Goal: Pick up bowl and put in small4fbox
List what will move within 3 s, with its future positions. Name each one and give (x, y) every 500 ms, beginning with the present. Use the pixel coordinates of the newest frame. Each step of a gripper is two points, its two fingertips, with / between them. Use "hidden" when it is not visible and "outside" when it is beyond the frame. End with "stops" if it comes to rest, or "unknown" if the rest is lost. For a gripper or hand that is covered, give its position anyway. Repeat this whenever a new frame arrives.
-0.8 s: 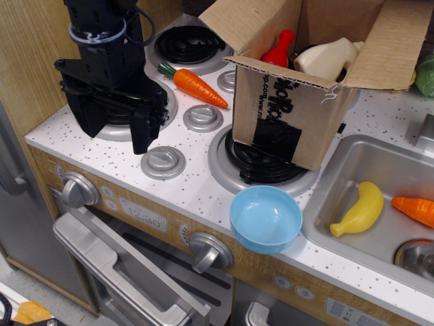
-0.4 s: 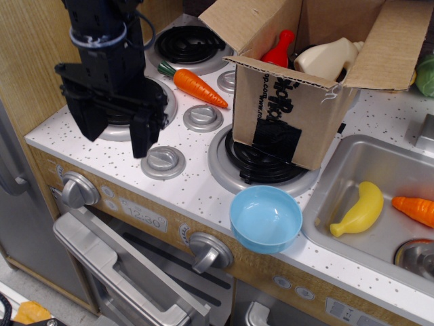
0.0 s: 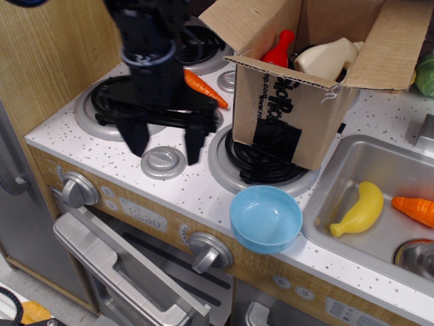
light blue bowl: (266, 219) (266, 219) (266, 219) (260, 204) (249, 179) (246, 120) (248, 39)
black gripper: (138, 156)/(193, 164) (180, 202)/(234, 206) (210, 232)/(258, 232) (209, 218)/(245, 217) (202, 193)/(224, 190) (198, 132)/(215, 128) (195, 46)/(214, 43)

